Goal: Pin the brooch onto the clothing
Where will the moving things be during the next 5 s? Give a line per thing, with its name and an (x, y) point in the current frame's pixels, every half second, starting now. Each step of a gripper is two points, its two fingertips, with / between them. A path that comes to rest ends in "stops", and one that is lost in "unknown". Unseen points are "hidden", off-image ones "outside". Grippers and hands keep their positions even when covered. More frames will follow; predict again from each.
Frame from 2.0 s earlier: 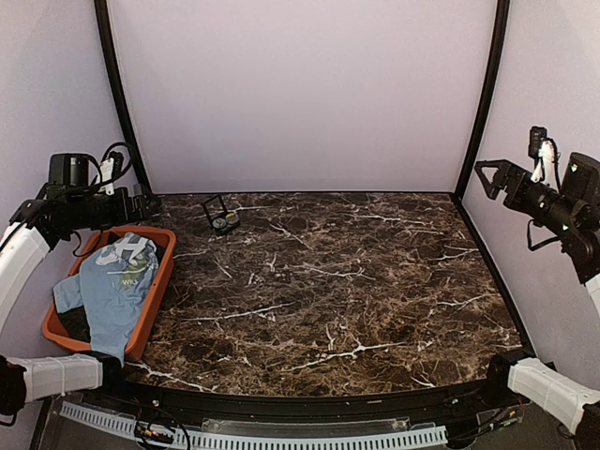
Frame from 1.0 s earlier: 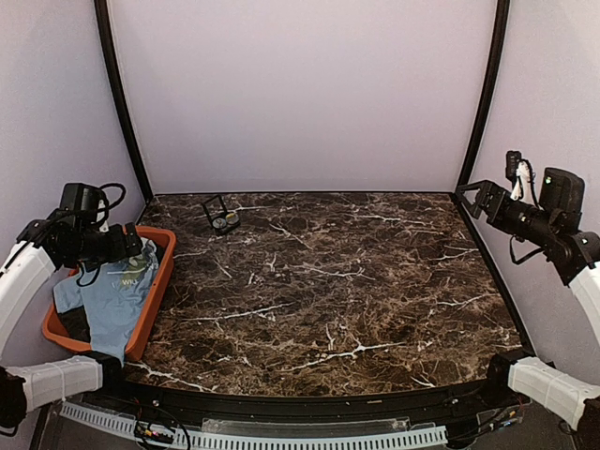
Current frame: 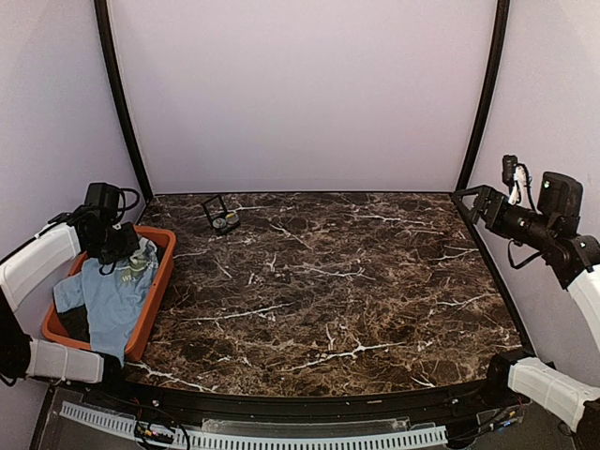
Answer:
light blue printed T-shirt: (112, 289) (120, 267) (189, 198) (289, 299) (296, 325) (296, 325) (295, 317) (321, 289) (339, 290) (334, 309) (334, 310)
robot's left gripper: (128, 249)/(129, 249) (128, 200)/(129, 199) (169, 117)/(169, 117) (279, 257)/(281, 257) (276, 243)/(299, 248) (258, 252)/(289, 258) (233, 244)/(265, 249) (220, 232)/(255, 236) (214, 219)/(247, 227) (243, 249)/(271, 264) (353, 215)/(369, 251)
robot's right gripper: (454, 195)/(476, 207) (451, 195)/(473, 206) (448, 187)/(467, 194) (440, 184)/(455, 188) (399, 243)/(415, 247) (359, 296)/(378, 301) (339, 312)/(339, 312) (351, 172)/(351, 171) (342, 329)/(342, 328) (352, 358)/(356, 318) (397, 286)/(428, 263)

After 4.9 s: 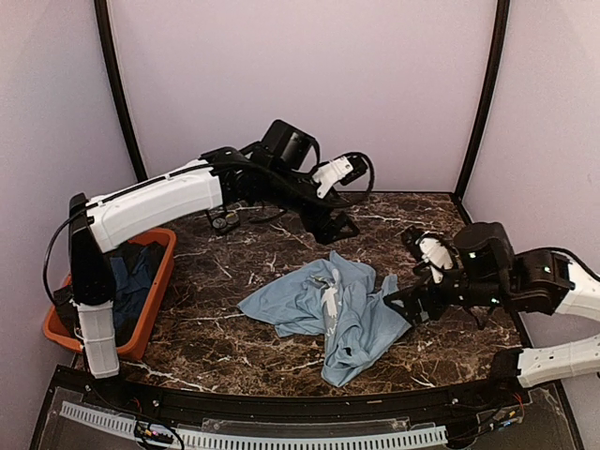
light blue printed T-shirt: (334, 310) (336, 311) (336, 311) (336, 311) (336, 311) (339, 309) (326, 311) (309, 315) (292, 319) (292, 295) (298, 261)
robot's left gripper: (339, 203)/(357, 236) (354, 293)/(346, 330) (346, 291)/(332, 321) (359, 285)/(344, 312) (351, 301)/(344, 313) (349, 300)/(348, 302) (308, 260)/(309, 261) (261, 299)/(262, 301) (252, 314)/(253, 315) (247, 313)/(248, 314) (280, 207)/(281, 209)
robot's right gripper: (385, 300)/(414, 271) (429, 267)/(464, 262) (416, 272)/(452, 265) (415, 272)/(450, 264) (414, 274)/(449, 266) (401, 278)/(436, 265) (369, 292)/(394, 252) (342, 324)/(357, 284) (329, 344)/(337, 312) (322, 328)/(322, 328) (346, 175)/(347, 174)

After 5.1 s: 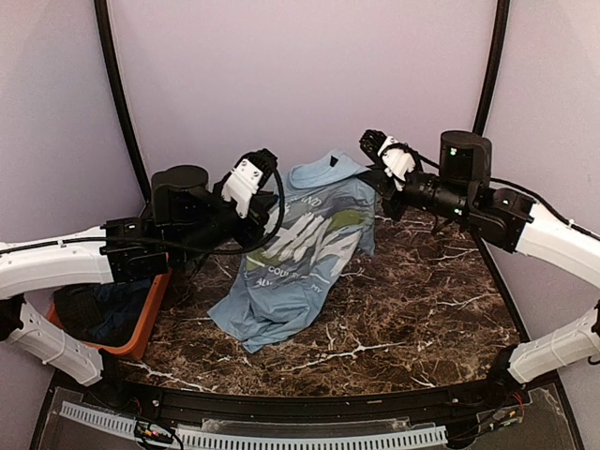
light blue printed T-shirt: (300, 251) (305, 275) (311, 299) (314, 314) (315, 315) (314, 316) (311, 318) (308, 321) stops
robot's left gripper: (274, 197)/(275, 198) (254, 343)/(261, 359) (275, 276)/(295, 315) (285, 302)/(286, 342) (289, 308)/(286, 338) (293, 313)/(292, 323) (283, 288)/(284, 289) (236, 276)/(237, 276) (235, 308)/(236, 309) (233, 317)/(233, 318) (231, 317)/(232, 318)
robot's right gripper: (358, 174)/(359, 173) (374, 298)/(374, 297) (377, 312)/(377, 311) (382, 299)/(383, 298) (383, 299)/(384, 298) (383, 299)/(384, 298) (381, 302)/(381, 300) (354, 349)/(360, 320) (359, 308)/(374, 272) (352, 305)/(362, 277) (349, 317)/(350, 312)

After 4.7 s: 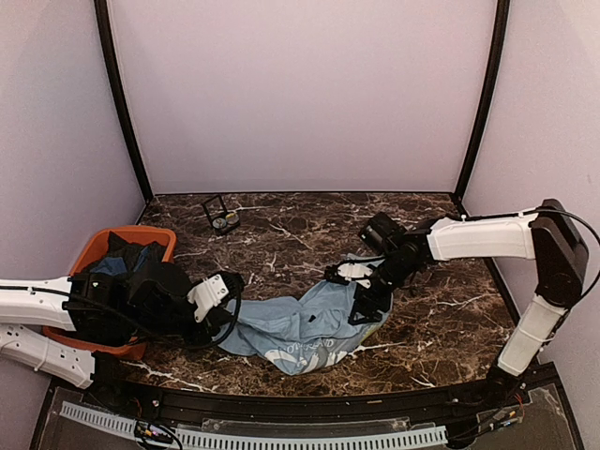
light blue printed T-shirt: (307, 323) (303, 322) (306, 283) (300, 296) (302, 317) (310, 325) (312, 327) (313, 322) (319, 264) (335, 222) (348, 227)
robot's left gripper: (231, 317)/(231, 317) (231, 317)/(231, 318) (224, 247)/(224, 248) (220, 215)/(221, 216) (222, 267)/(223, 268) (227, 284)/(227, 285) (228, 292)/(229, 293) (226, 285)/(226, 286) (210, 201)/(211, 202) (197, 104)/(198, 104) (208, 94)/(209, 95)
robot's right gripper: (352, 322)/(357, 298) (349, 312)/(349, 311) (370, 233)/(371, 232) (372, 286)/(375, 267) (354, 309)/(356, 286) (328, 317)/(328, 301) (327, 327)/(326, 323) (336, 299)/(336, 299) (388, 205)/(388, 204) (498, 98)/(499, 97) (473, 89)/(474, 89)

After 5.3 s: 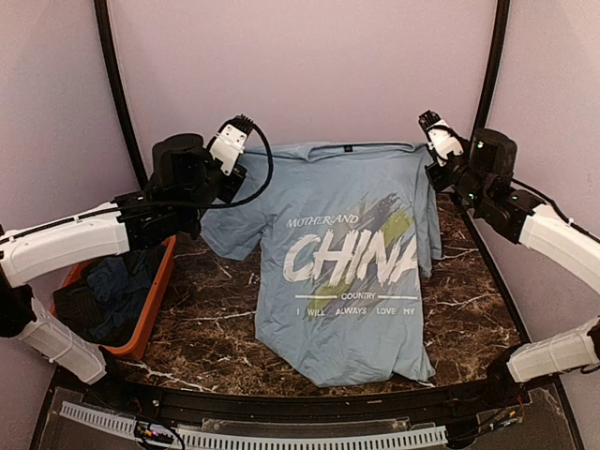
light blue printed T-shirt: (337, 255) (350, 277) (354, 276) (352, 278) (352, 278) (350, 279) (331, 295) stops
robot's left gripper: (231, 153)/(232, 153) (273, 214)/(274, 214) (272, 186)/(283, 194) (255, 183)/(283, 200) (276, 227)/(300, 246) (281, 263)/(299, 281) (251, 300)/(269, 315) (267, 237)/(296, 264) (259, 243)/(276, 270) (262, 237)/(275, 264) (273, 248)/(282, 265)
robot's right gripper: (429, 146)/(430, 146) (402, 190)/(402, 190) (394, 180)/(411, 170) (396, 190)/(423, 177) (392, 243)/(418, 232) (386, 266)/(413, 260) (388, 255)/(416, 250) (379, 242)/(398, 226) (369, 261)/(377, 238) (363, 254)/(370, 234) (364, 254)/(368, 244)

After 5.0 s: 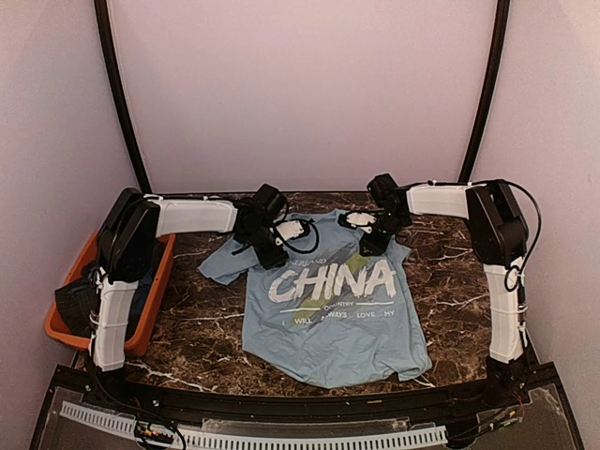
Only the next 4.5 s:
robot's left gripper: (273, 248)/(282, 265) (274, 259)/(275, 260) (271, 243)/(272, 244) (272, 247)/(272, 247) (264, 235)/(275, 249) (215, 183)/(244, 189) (222, 201)/(249, 206) (225, 202)/(251, 205) (226, 210)/(250, 212) (224, 216)/(248, 219)
robot's right gripper: (364, 254)/(368, 244) (369, 247)/(370, 247) (378, 230)/(379, 230) (382, 244)/(385, 240) (386, 237)/(397, 225) (390, 209)/(418, 194) (389, 205)/(419, 195) (392, 194)/(422, 185) stops

